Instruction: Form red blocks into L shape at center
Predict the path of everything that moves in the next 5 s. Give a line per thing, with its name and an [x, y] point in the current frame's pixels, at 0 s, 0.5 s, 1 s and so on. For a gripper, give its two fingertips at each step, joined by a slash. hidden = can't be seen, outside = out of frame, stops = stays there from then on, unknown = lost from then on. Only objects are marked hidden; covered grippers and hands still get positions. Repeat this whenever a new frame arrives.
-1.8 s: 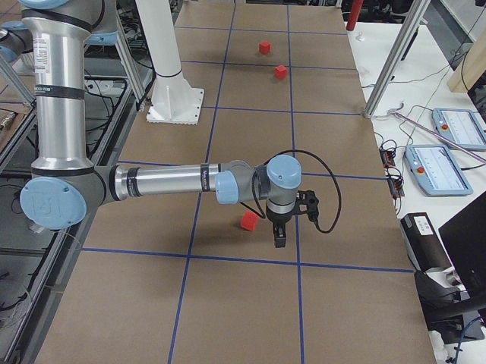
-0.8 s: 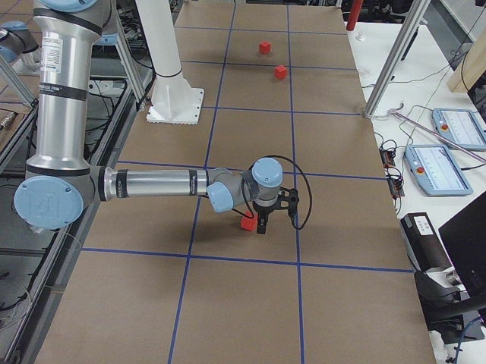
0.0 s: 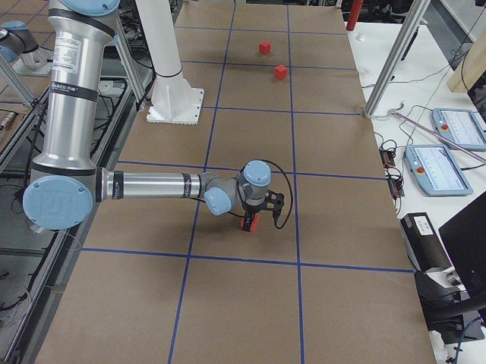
red block: [249, 221] [256, 210] [262, 198] [269, 175] [276, 136] [278, 114] [274, 109] [271, 105] stops
robot's left gripper: outside outside outside outside outside outside outside outside outside outside/[266, 0] [273, 11]/[276, 15]
robot's right gripper: [253, 208]/[247, 228] [249, 212]/[244, 231] [250, 210]/[248, 221] [271, 163]/[269, 173] [273, 123]/[272, 132] [278, 106]/[277, 113] [272, 101]/[271, 108] [269, 102]/[268, 109] [268, 102]/[268, 109] [270, 98]/[270, 110] [281, 102]/[279, 115]

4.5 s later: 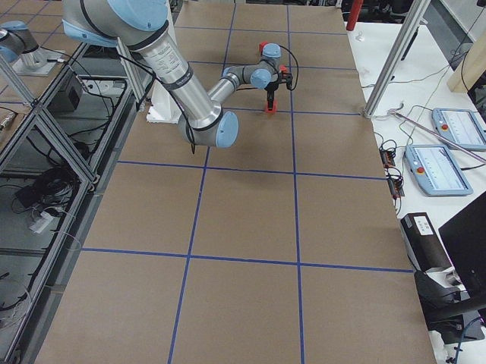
robot's left gripper: outside/[267, 1] [273, 12]/[277, 16] [279, 35]/[283, 40] [277, 52]/[283, 58] [278, 62]/[285, 69] [277, 63]/[284, 70] [276, 66]/[282, 72] [279, 70]/[283, 74] [289, 79]/[292, 84] [291, 92]/[291, 97] [286, 97]/[285, 103]
robot's right gripper: [270, 98]/[270, 110] [281, 103]/[280, 116] [287, 121]/[285, 137] [286, 127]/[284, 143] [286, 128]/[284, 143] [286, 128]/[284, 143] [286, 127]/[284, 143] [287, 127]/[284, 142] [289, 135]/[287, 151] [290, 139]/[288, 156] [290, 139]/[287, 156]

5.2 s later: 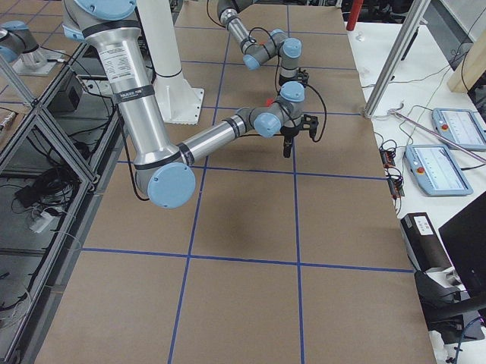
robot's left gripper: [283, 99]/[282, 105] [280, 101]/[279, 108] [280, 101]/[279, 108] [280, 101]/[279, 108] [279, 102]/[278, 108] [278, 102]/[278, 109] [278, 99]/[277, 110] [284, 90]/[284, 100] [278, 59]/[278, 67] [270, 30]/[269, 39] [261, 29]/[267, 36]

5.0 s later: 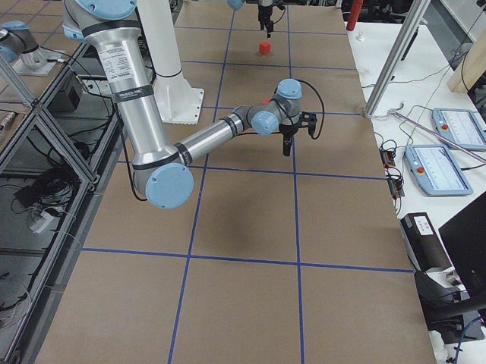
red block: [264, 48] [264, 48] [264, 48] [264, 48] [264, 48] [267, 52] [274, 61] [281, 71] [286, 77] hidden hidden
robot's left gripper: [262, 28]/[268, 36] [258, 33]/[266, 38] [262, 37]/[270, 42] [261, 39]/[270, 45] [261, 41]/[269, 47] [264, 45]/[269, 49] [272, 51]/[279, 53] [279, 68]/[288, 70] [279, 84]/[288, 86] [276, 90]/[285, 91] [276, 91]/[285, 92]

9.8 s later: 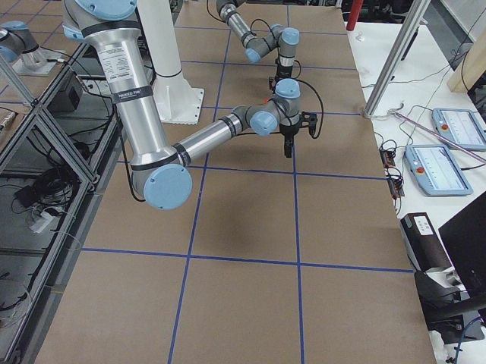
robot's left gripper: [275, 96]/[284, 96] [271, 95]/[287, 96] [272, 90]/[289, 92] [270, 67]/[286, 69] [263, 34]/[274, 38] [269, 5]/[273, 10] outside outside outside stops
robot's right gripper: [291, 140]/[289, 156] [291, 140]/[289, 156] [291, 139]/[289, 156] [291, 139]/[290, 156] [298, 147]/[296, 164] [299, 170]/[300, 191] [289, 204]/[292, 228] [287, 208]/[290, 233] [289, 205]/[291, 230] [286, 210]/[289, 235] [284, 213]/[285, 238]

